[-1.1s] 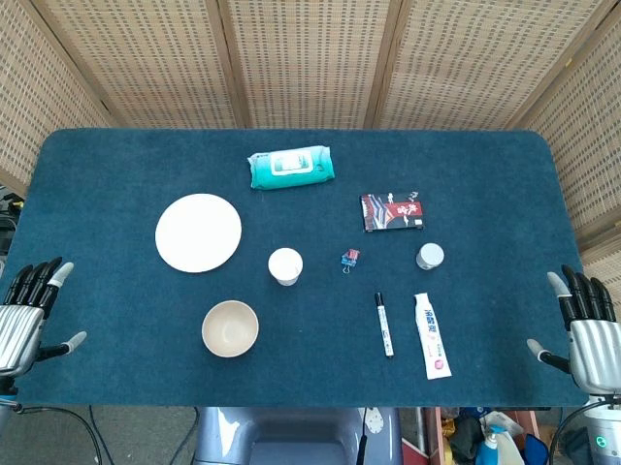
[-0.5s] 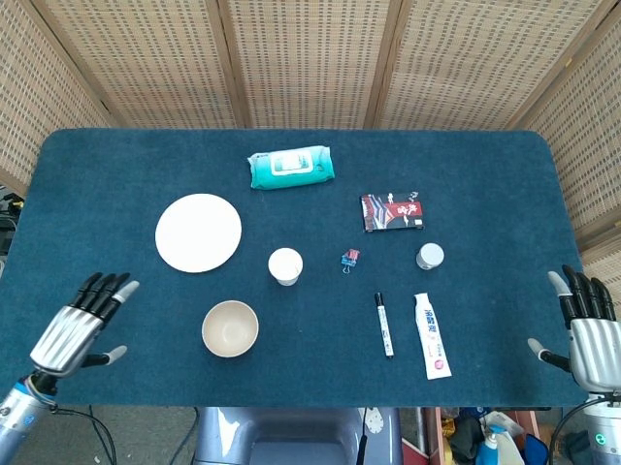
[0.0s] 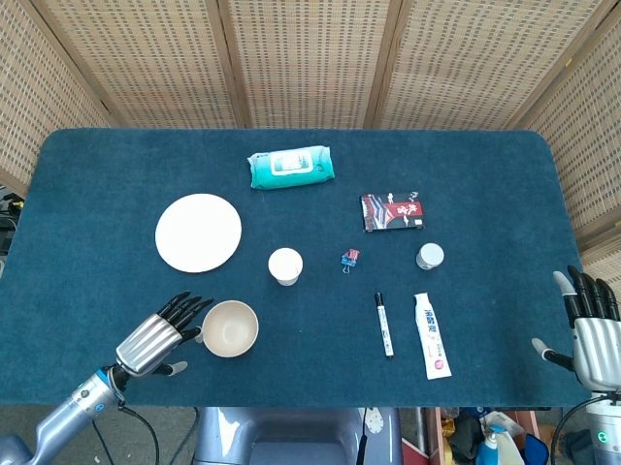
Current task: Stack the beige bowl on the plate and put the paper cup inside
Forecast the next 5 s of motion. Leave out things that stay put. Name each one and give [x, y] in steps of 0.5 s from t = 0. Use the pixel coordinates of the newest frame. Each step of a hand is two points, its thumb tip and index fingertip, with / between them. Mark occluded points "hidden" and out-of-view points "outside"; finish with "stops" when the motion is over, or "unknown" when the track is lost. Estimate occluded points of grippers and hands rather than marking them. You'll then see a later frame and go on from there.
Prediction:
beige bowl: [230, 328] [230, 328] [234, 318] [214, 280] [190, 231] [194, 222] stops
left robot hand: [184, 365]/[199, 340] [204, 352]/[213, 338] [214, 341]/[219, 334] [198, 306]/[200, 301] [178, 258]/[180, 252] [184, 247]/[185, 241] [182, 252]/[186, 222] [190, 263]/[200, 206] [231, 282]/[248, 250] [264, 281]/[273, 265] [276, 278]/[282, 269]
right robot hand: [535, 341]/[556, 273] [533, 342]/[554, 274] [532, 341]/[554, 273] [532, 339]/[554, 271] [535, 334]/[557, 267] [539, 332]/[561, 265] [540, 332]/[563, 265] [541, 332]/[565, 265] [546, 331]/[573, 264] [551, 330]/[582, 263] [554, 329]/[585, 263]

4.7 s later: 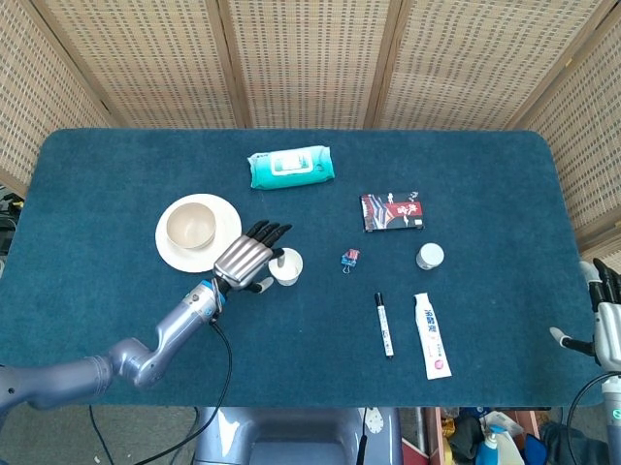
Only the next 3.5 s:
white paper cup: [285, 266] [289, 262] [260, 225] [184, 212] [175, 214] [185, 217] [189, 222] [189, 224]
left robot hand: [272, 280]/[280, 265] [277, 275]/[281, 269] [248, 240]/[251, 234] [176, 226]/[177, 220] [168, 228]/[169, 221] [177, 230]/[178, 223] [182, 245]/[186, 193] [163, 238]/[162, 170]
right robot hand: [552, 329]/[583, 263] [555, 329]/[586, 263] [552, 330]/[583, 263] [546, 330]/[573, 263] [544, 330]/[570, 264] stops

